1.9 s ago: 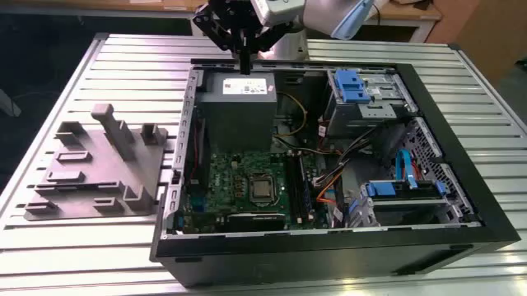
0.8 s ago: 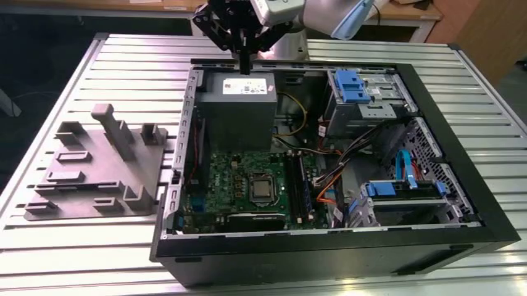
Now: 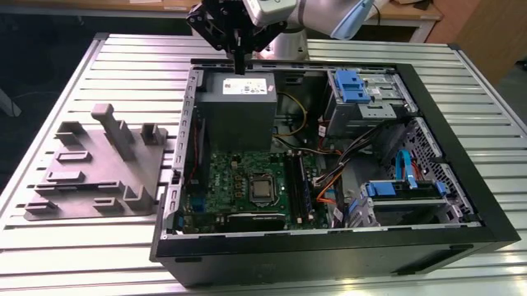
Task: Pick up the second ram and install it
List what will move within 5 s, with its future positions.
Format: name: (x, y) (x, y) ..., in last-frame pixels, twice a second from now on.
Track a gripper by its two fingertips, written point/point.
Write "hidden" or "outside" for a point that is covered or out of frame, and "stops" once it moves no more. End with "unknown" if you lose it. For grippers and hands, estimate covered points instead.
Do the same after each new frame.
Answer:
gripper: (241, 71)/(241, 71) (236, 71)/(236, 71) (232, 71)/(232, 71) (229, 71)/(229, 71) (225, 71)/(225, 71) (218, 72)/(218, 72) (210, 72)/(210, 72) (201, 73)/(201, 73) (195, 73)/(195, 73) (187, 74)/(187, 74) (179, 75)/(179, 75)

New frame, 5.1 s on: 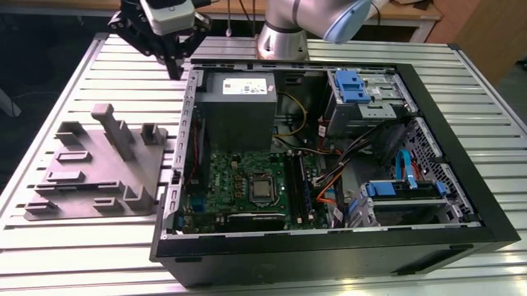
gripper: (178, 76)/(177, 76) (169, 77)/(169, 77) (164, 80)/(164, 80) (158, 83)/(158, 83) (154, 86)/(154, 86) (147, 89)/(147, 89) (140, 92)/(140, 92) (131, 94)/(131, 94) (121, 96)/(121, 96) (113, 98)/(113, 98) (108, 102)/(108, 102)

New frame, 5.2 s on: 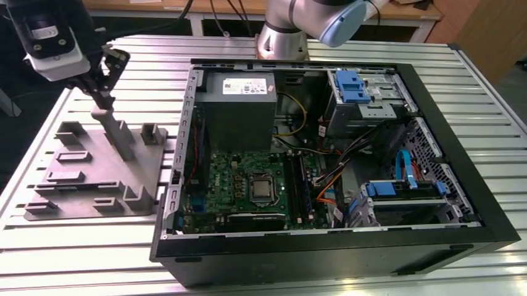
gripper: (107, 105)/(107, 105) (104, 111)/(104, 111) (98, 117)/(98, 117) (92, 122)/(92, 122) (85, 126)/(85, 126) (79, 131)/(78, 131) (73, 135)/(72, 135) (67, 140)/(67, 140) (63, 144)/(63, 144) (62, 148)/(62, 148) (62, 150)/(62, 150)

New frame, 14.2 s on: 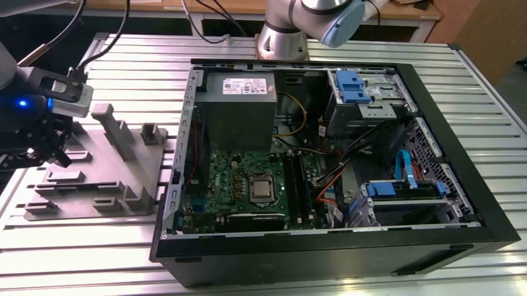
gripper: (63, 163)/(63, 163) (63, 164)/(63, 164) (63, 165)/(63, 165) (63, 165)/(63, 166) (63, 167)/(63, 167) (64, 168)/(64, 168) (64, 171)/(63, 171) (66, 174)/(66, 174) (68, 176)/(68, 176) stops

